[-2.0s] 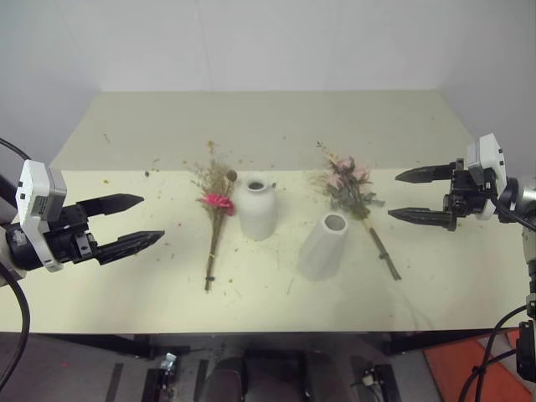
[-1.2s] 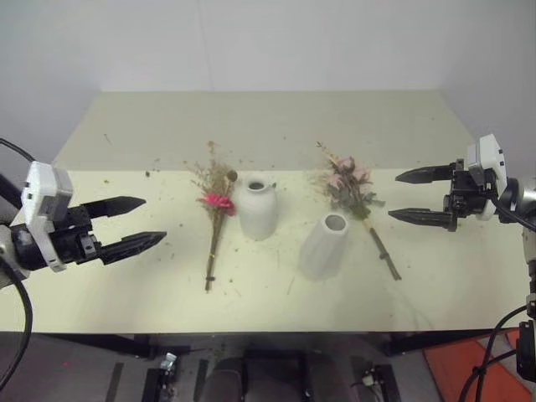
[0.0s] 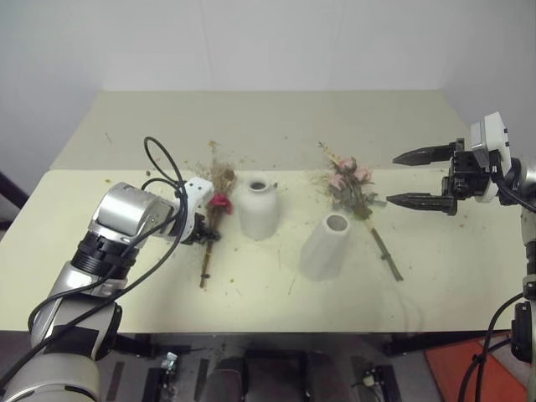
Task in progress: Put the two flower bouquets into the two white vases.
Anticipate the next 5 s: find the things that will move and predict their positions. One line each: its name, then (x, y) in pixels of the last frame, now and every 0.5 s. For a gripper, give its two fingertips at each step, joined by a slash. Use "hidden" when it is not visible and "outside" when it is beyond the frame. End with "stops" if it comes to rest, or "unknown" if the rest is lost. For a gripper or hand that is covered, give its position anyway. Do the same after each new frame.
dried bouquet with magenta flowers: (216, 202) (178, 151) (202, 40) (265, 39) (286, 59) (288, 77) (283, 100) (268, 124) (269, 124) (265, 123) (263, 123)
left gripper: (214, 232)/(220, 237) (176, 192)/(178, 194) (218, 80)/(224, 84) (271, 85)/(276, 89) (287, 110)/(292, 113) (283, 131)/(288, 135) (273, 154)/(279, 157) (254, 152)/(282, 182) (224, 199)/(229, 242) (217, 209)/(213, 256) (216, 199)/(214, 246)
right gripper: (392, 161)/(386, 198) (392, 166)/(386, 203) (393, 156)/(388, 189) (394, 160)/(389, 193) (397, 162)/(392, 195) (397, 164)/(391, 198) (394, 168)/(389, 203) (394, 168)/(389, 203) (385, 188)/(379, 217) (386, 217)/(371, 238) (367, 219)/(358, 232)

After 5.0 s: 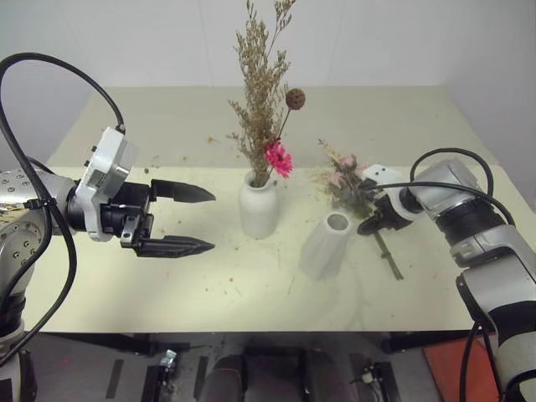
bouquet with pale pink roses: (356, 198) (352, 190) (397, 105) (430, 48) (416, 57) (417, 56) (415, 53) (391, 71) (373, 87) (354, 111) (333, 135)
right gripper: (367, 219)/(358, 232) (368, 213)/(365, 218) (382, 154)/(378, 157) (391, 112)/(386, 115) (371, 122)/(366, 125) (371, 121)/(366, 124) (369, 119)/(364, 122) (348, 143)/(343, 147) (339, 159)/(334, 165) (333, 182)/(329, 192) (339, 192)/(331, 212)

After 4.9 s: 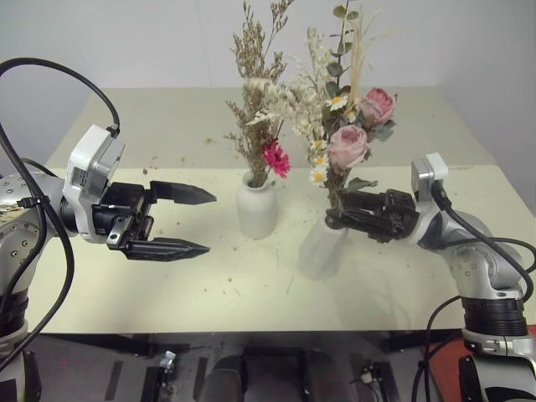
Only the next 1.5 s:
bouquet with pale pink roses: (333, 134) (332, 139) (332, 145) (331, 149)
left gripper: (217, 199)/(210, 249) (204, 207)/(202, 253) (192, 215)/(195, 257) (181, 221)/(188, 259)
right gripper: (335, 193)/(327, 212) (355, 191)/(348, 214) (374, 190)/(369, 216) (389, 192)/(384, 221)

